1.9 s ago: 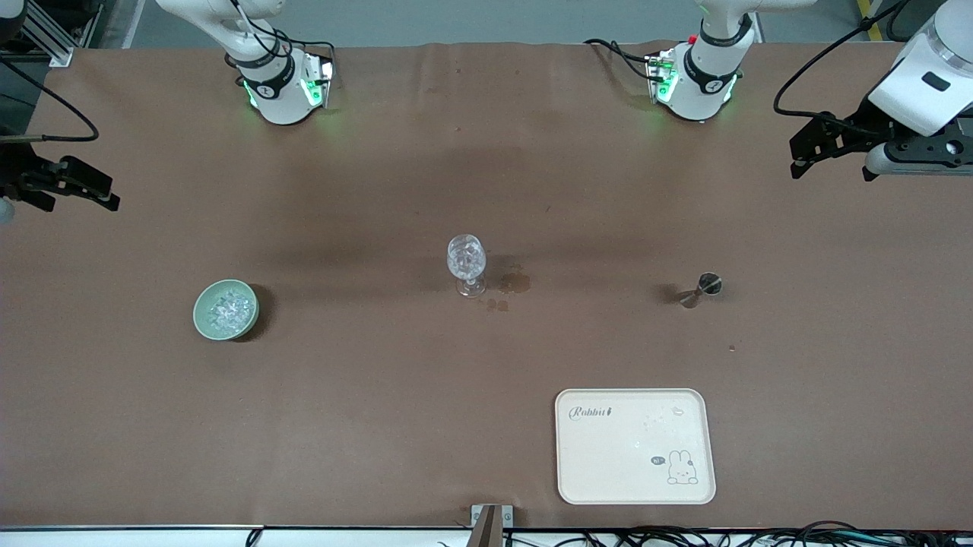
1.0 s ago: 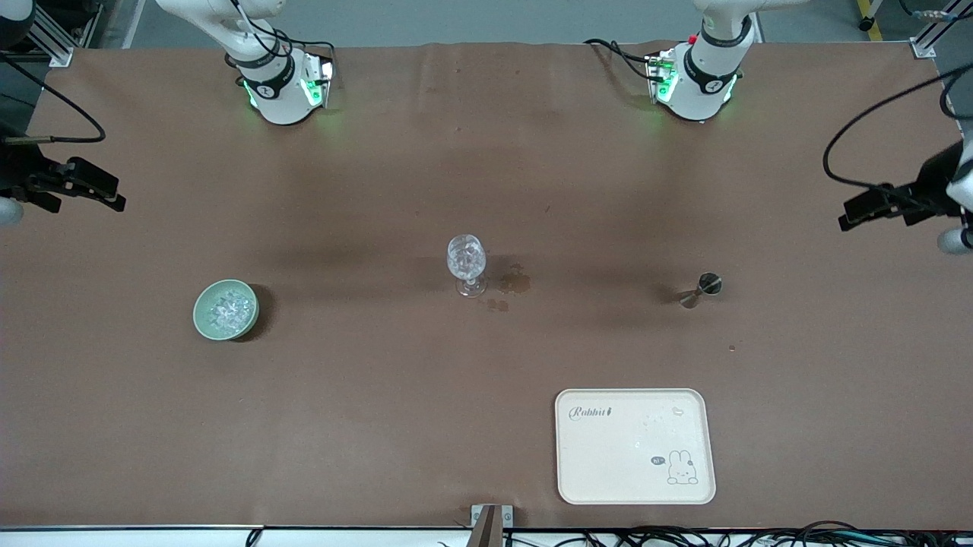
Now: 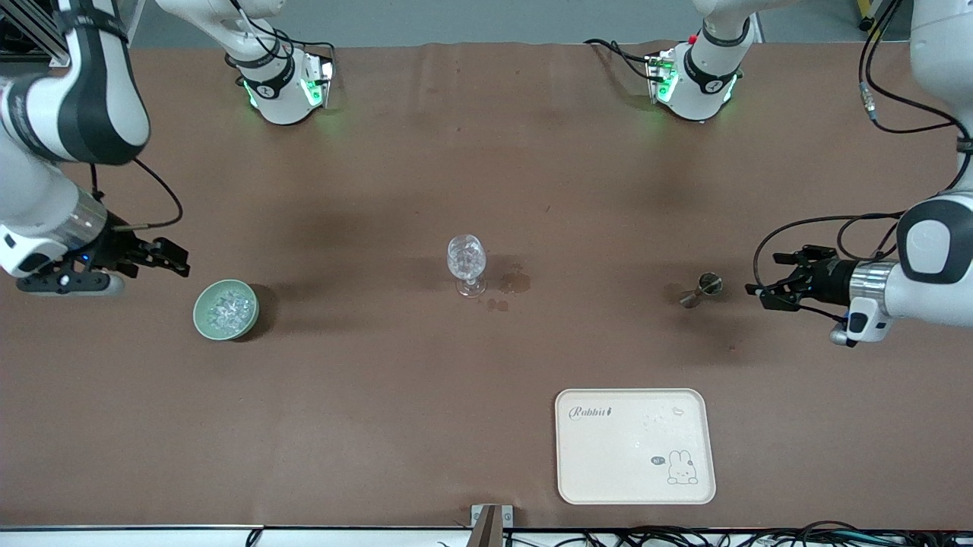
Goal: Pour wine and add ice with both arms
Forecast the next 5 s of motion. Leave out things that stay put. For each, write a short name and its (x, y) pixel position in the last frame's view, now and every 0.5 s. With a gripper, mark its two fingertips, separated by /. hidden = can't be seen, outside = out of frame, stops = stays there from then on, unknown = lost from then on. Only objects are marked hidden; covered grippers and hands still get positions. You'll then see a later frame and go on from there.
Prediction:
metal jigger: (701, 290) (701, 290) (701, 290) (701, 290) (701, 290) (701, 290) (694, 290) (667, 289) (630, 281) (554, 263) (498, 250)
clear ice cube: (234, 310) (234, 310) (234, 310) (234, 310) (234, 310) (234, 310) (229, 310) (201, 311) (159, 304) (103, 264) (91, 242)
robot's left gripper: (749, 287)/(774, 259) (723, 304)/(739, 272) (712, 310)/(723, 278) (702, 310)/(710, 280) (694, 302)/(701, 279) (692, 299)/(697, 282) (692, 295)/(694, 287) (673, 299)/(675, 290) (622, 289)/(625, 278) (558, 271)/(561, 261) (505, 257)/(508, 247)
robot's right gripper: (135, 272)/(183, 271) (166, 300)/(207, 300) (184, 309)/(219, 310) (197, 309)/(228, 310) (208, 311)/(236, 311) (211, 311)/(236, 312) (217, 312)/(231, 312) (203, 315)/(217, 315) (146, 301)/(162, 301) (75, 254)/(96, 254) (77, 237)/(98, 237)

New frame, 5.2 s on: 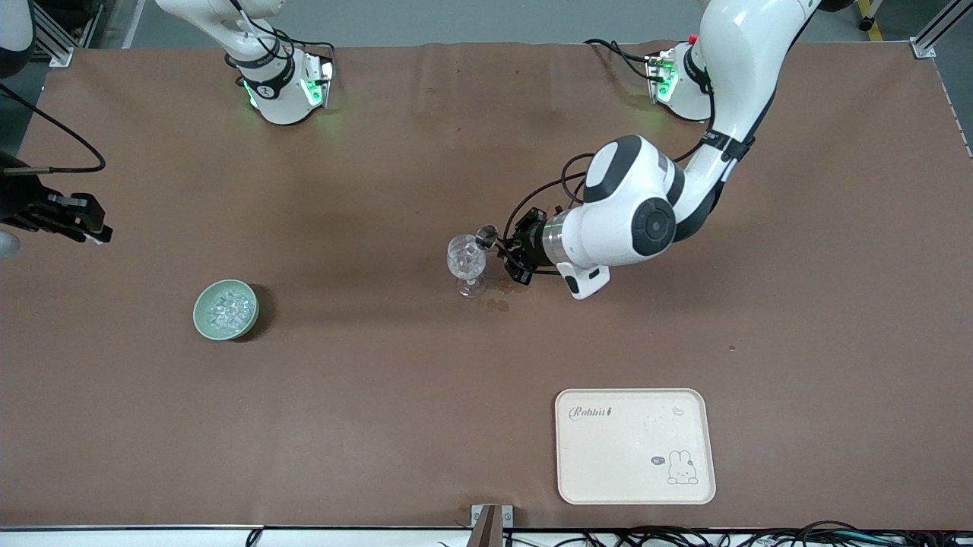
robot's right gripper: (86, 236)/(107, 236) (84, 222)/(105, 222) stops

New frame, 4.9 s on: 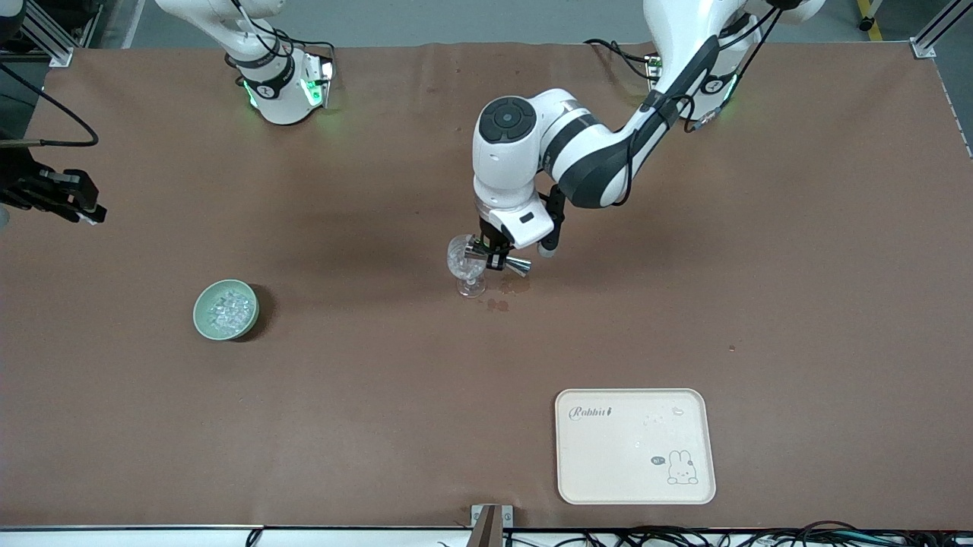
metal jigger: (497, 257) (483, 246) (498, 268) (561, 327) (655, 404) (675, 425) (683, 425) (684, 422) stops
clear ice cube: (94, 222) (100, 222) (169, 237) (294, 251) (427, 251) (464, 247) (473, 243) (472, 244) (467, 261) stops
robot's left gripper: (499, 264)/(500, 256) (490, 254)/(491, 244) (502, 272)/(503, 261) (562, 334)/(561, 322) (650, 411)/(646, 399) (670, 433)/(665, 422) (677, 434)/(672, 424) (678, 430)/(673, 421) (681, 427)/(675, 415) (694, 439)/(675, 400) (723, 414)/(717, 370)
robot's right gripper: (81, 216)/(102, 216) (82, 216)/(103, 216) (143, 224)/(164, 225) (290, 262)/(309, 264) (404, 254)/(422, 254) (440, 255)/(456, 255) (454, 249)/(471, 248) (447, 248)/(480, 246) (440, 250)/(482, 248) stops

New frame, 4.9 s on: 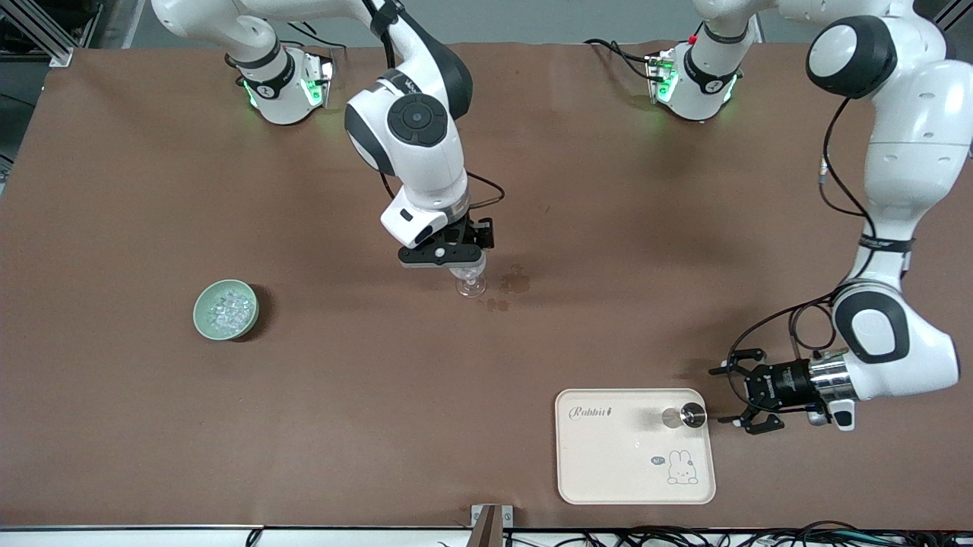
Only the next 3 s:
robot's left gripper: (721, 418)/(712, 374) (730, 394)/(742, 353) (733, 358)/(771, 334) (749, 304)/(806, 294) (781, 226)/(847, 224) (800, 177)/(863, 176) (802, 171)/(867, 170)
robot's right gripper: (435, 254)/(478, 253) (422, 264)/(465, 264) (341, 279)/(388, 284) (201, 284)/(249, 291) (118, 247)/(167, 251) (35, 209)/(90, 213) (52, 202)/(113, 201)

